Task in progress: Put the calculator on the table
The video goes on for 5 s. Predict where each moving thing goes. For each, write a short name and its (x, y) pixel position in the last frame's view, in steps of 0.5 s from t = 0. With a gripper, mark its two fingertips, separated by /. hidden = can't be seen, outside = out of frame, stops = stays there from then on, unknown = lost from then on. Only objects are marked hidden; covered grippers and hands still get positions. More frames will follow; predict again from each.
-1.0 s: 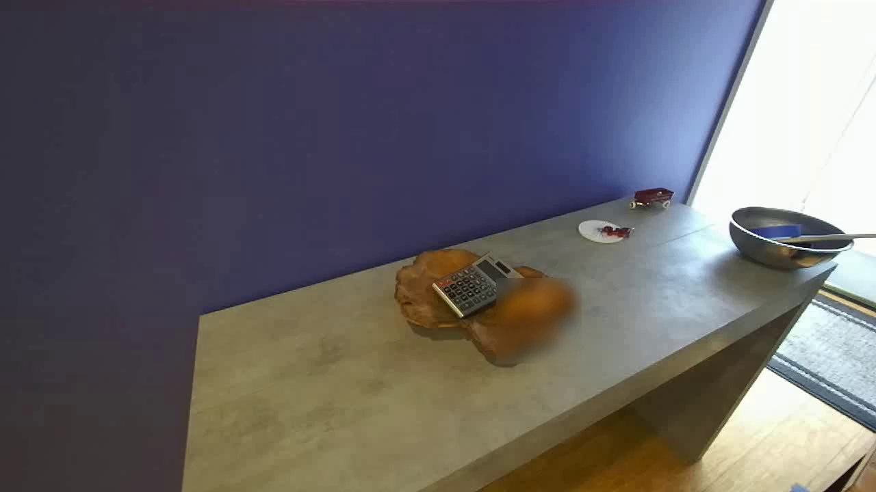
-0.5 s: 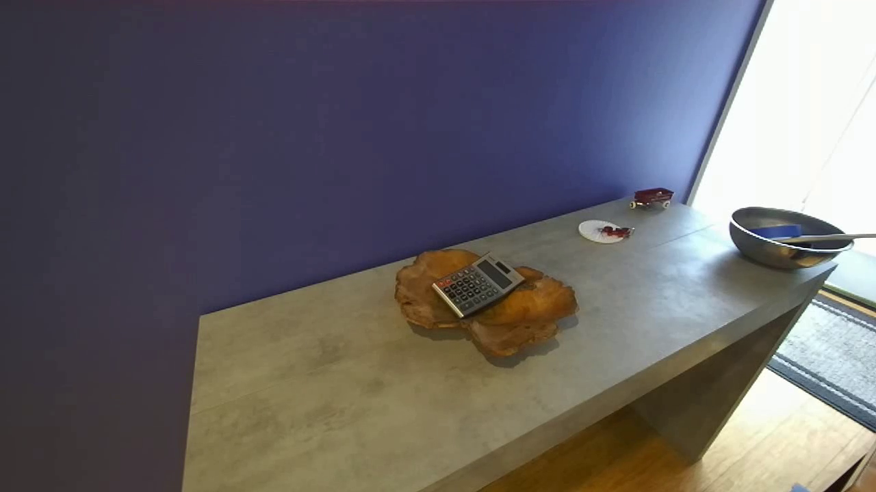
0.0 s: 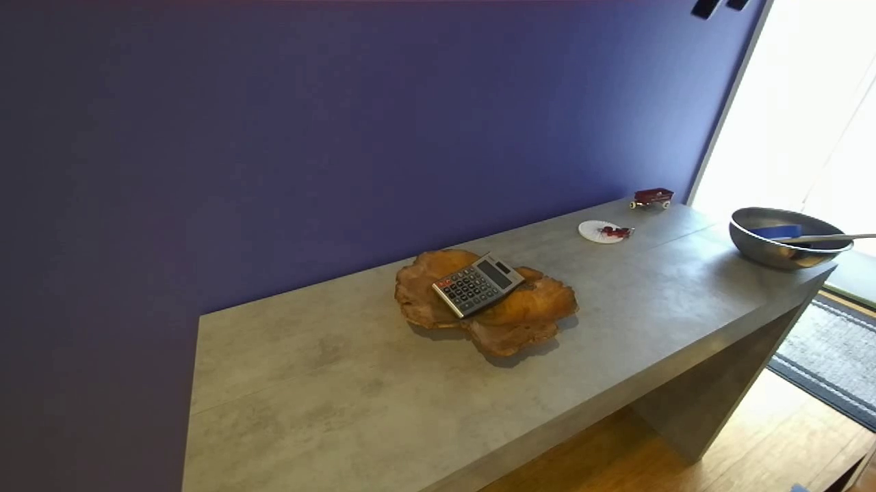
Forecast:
gripper: (735, 5)/(702, 13) (608, 115)/(585, 121) (578, 142)/(559, 146) (553, 238)/(529, 238) (515, 275)/(485, 270) (530, 273)/(498, 264) (531, 273)/(500, 265) (535, 272)/(504, 265) (528, 274)/(497, 266) (520, 282)/(491, 275) (500, 285)/(488, 281)

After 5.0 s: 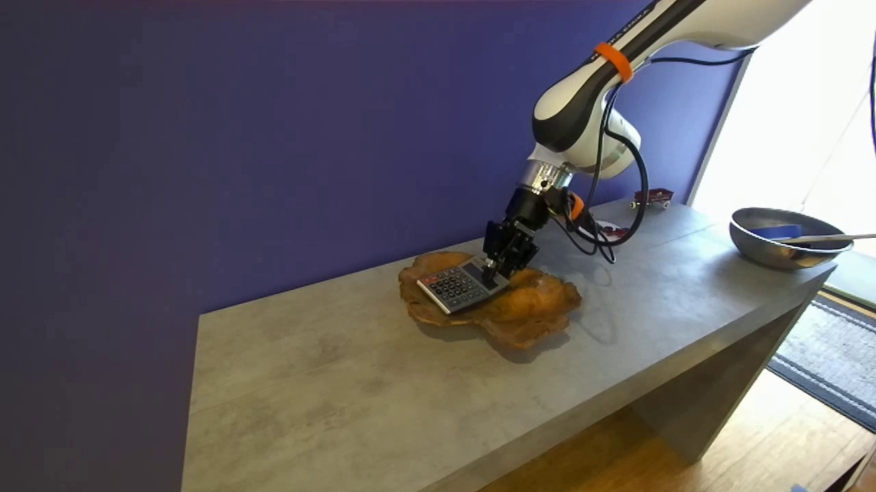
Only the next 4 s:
grey calculator: (463, 284) (454, 282) (484, 260) (543, 244) (575, 237) (569, 234) (561, 233) (553, 245) (549, 249)
irregular wooden bowl: (489, 297) (474, 297) stops
gripper: (500, 285)/(488, 281) (489, 277)/(484, 273) (506, 253)/(504, 249) (582, 248)/(581, 244) (655, 244)/(655, 239) (622, 242)/(621, 237) (585, 241)/(583, 236) (583, 257)/(575, 244) (647, 259)/(626, 236)

